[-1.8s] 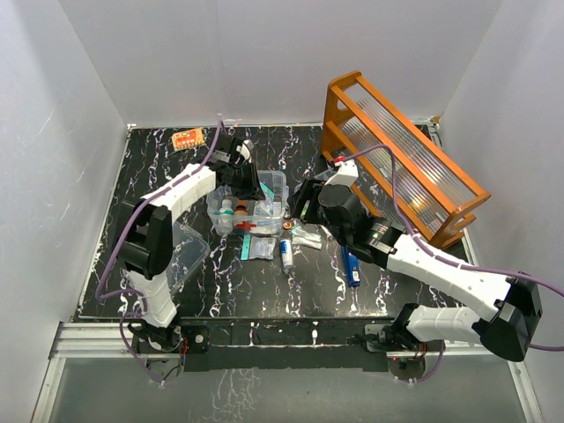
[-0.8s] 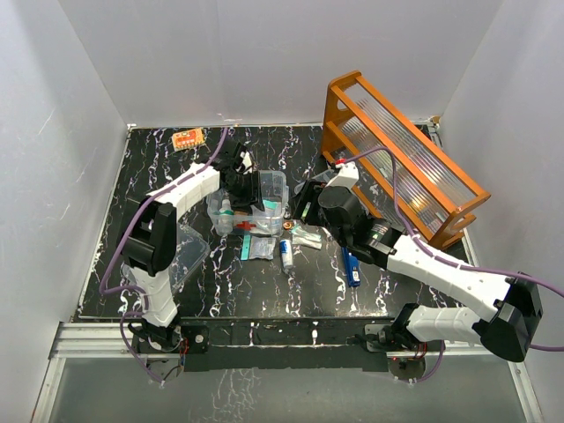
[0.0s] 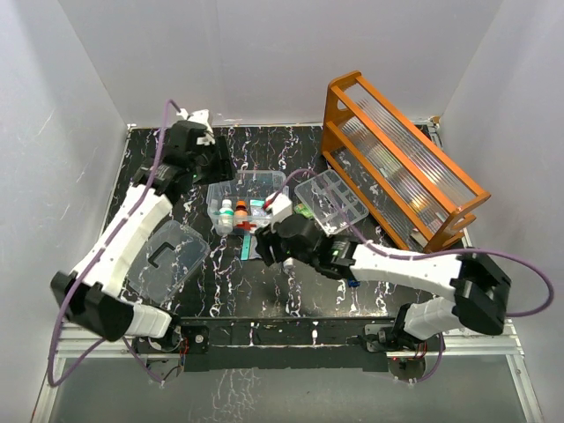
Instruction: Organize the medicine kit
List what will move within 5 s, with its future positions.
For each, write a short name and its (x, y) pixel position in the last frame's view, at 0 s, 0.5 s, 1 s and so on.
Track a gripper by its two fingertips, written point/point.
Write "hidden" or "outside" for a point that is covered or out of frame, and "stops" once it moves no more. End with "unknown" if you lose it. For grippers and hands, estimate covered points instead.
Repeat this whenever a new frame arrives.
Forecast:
teal-topped clear packet: (257, 248) hidden hidden (256, 250) (247, 238) (262, 200) (262, 192) (259, 190) (257, 187) (259, 187) (266, 192)
robot's left gripper: (216, 173)/(235, 170) (204, 166)/(226, 162) (205, 167)/(226, 163) (206, 168)/(227, 164) (198, 178)/(222, 171) (216, 182)/(240, 174) (244, 184)/(262, 175) (251, 189)/(261, 182) (250, 191)/(258, 185) (251, 190)/(254, 188) (264, 191)/(267, 191)
robot's right gripper: (257, 247)/(272, 236) (255, 261)/(262, 250) (259, 256)/(263, 248) (257, 256)/(258, 254) (245, 246)/(247, 245) (265, 196)/(266, 196) (263, 198)/(265, 197) (254, 194)/(256, 193) (253, 192)/(255, 191) (251, 194)/(264, 191) (276, 190)/(293, 188)

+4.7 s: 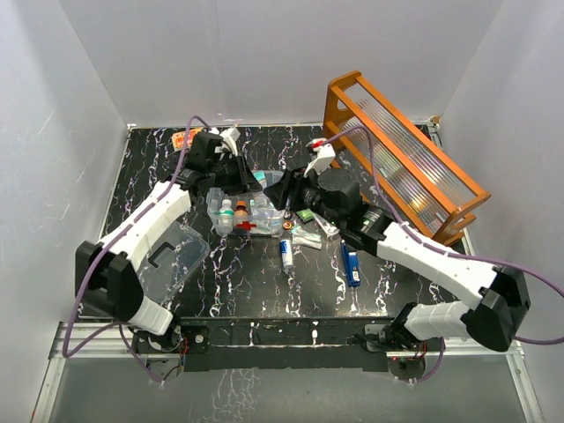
teal-topped clear packet: (262, 188) (269, 195) (269, 201) (269, 206) stops
robot's left gripper: (259, 189)/(262, 188) (266, 195)/(269, 195) (264, 204)/(267, 204) (258, 207)/(267, 205) (247, 208)/(258, 207) (254, 209)/(262, 207) (256, 211)/(259, 211) (251, 215)/(255, 214) (246, 200)/(253, 199) (224, 188)/(240, 186) (222, 193)/(240, 189)
robot's right gripper: (265, 189)/(282, 186) (280, 192)/(297, 190) (281, 193)/(298, 191) (280, 194)/(298, 192) (280, 194)/(298, 192) (280, 196)/(298, 194) (281, 199)/(299, 197) (282, 202)/(301, 200) (288, 239)/(308, 237) (283, 262)/(300, 259) (285, 258)/(292, 257)

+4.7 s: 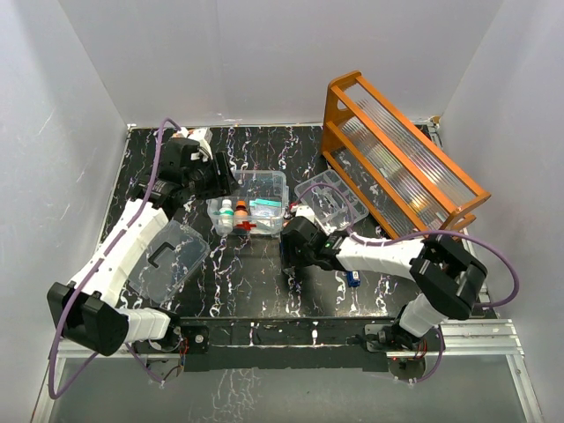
white roll with blue label: (286, 256) (292, 249) (295, 218) (266, 188) (257, 200) (250, 196) (241, 184) (242, 181) (242, 184) (240, 190) (236, 194)
robot's left gripper: (222, 189)/(239, 186) (222, 197)/(242, 192) (215, 191)/(238, 186) (241, 185)/(259, 182) (254, 189)/(260, 186) (252, 190)/(257, 188) (228, 169)/(234, 166) (235, 168)/(240, 165) (235, 176)/(241, 174) (232, 179)/(240, 175) (220, 181)/(234, 176)
robot's right gripper: (283, 260)/(297, 258) (291, 256)/(297, 255) (299, 227)/(305, 226) (270, 200)/(275, 195) (263, 208)/(267, 203) (259, 212)/(274, 195) (274, 211)/(295, 199) (276, 215)/(297, 204) stops

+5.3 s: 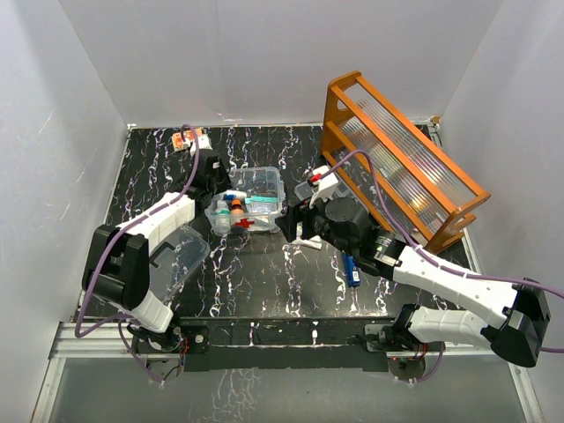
robot's left gripper: (218, 181)/(227, 178) (224, 189)/(229, 188) (224, 193)/(228, 192) (221, 181)/(229, 179) (196, 187)/(215, 182) (187, 200)/(208, 195) stops
robot's right gripper: (276, 218)/(297, 208) (275, 219)/(296, 209) (275, 220)/(296, 210) (283, 212)/(305, 206) (300, 222)/(322, 218) (304, 229)/(317, 226) (303, 240)/(314, 234) (300, 250)/(310, 248) (303, 254)/(310, 252) (305, 254)/(307, 254) (310, 239)/(312, 238)

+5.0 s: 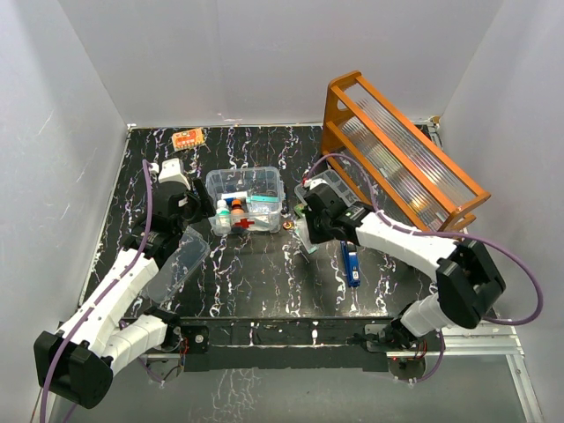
pale teal bandage strip: (305, 239) (305, 239) (305, 239) (305, 239) (305, 239) (305, 239) (305, 237) (306, 227) (309, 209) hidden hidden
robot's left gripper: (189, 204)/(210, 198) (184, 204)/(206, 199) (179, 203)/(202, 196) (179, 204)/(202, 198) (179, 204)/(201, 197) (168, 204)/(191, 195) stops
robot's right gripper: (310, 237)/(313, 236) (324, 195)/(326, 194) (323, 197)/(325, 196) (318, 201)/(322, 199) (315, 200)/(325, 198) (307, 233)/(316, 230) (307, 240)/(313, 238) (310, 239)/(311, 238) (316, 209)/(318, 209) (321, 194)/(322, 194) (319, 200)/(324, 198)

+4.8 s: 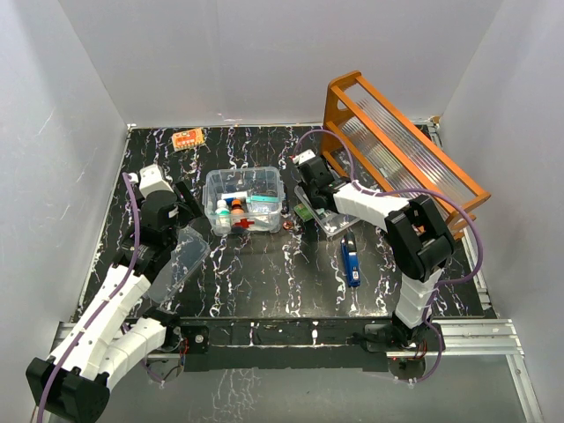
small green box: (303, 212) (303, 212) (303, 212) (303, 212) (303, 212) (311, 226) (322, 241) (327, 246) (326, 246) hidden hidden
robot's right gripper: (320, 198)/(322, 197) (317, 201)/(326, 197) (304, 204)/(311, 203) (299, 209)/(305, 208) (293, 198)/(298, 198) (297, 212)/(302, 212) (307, 235)/(314, 234) (307, 229)/(331, 231) (313, 239)/(340, 244) (315, 243)/(338, 250) (317, 243)/(334, 246)

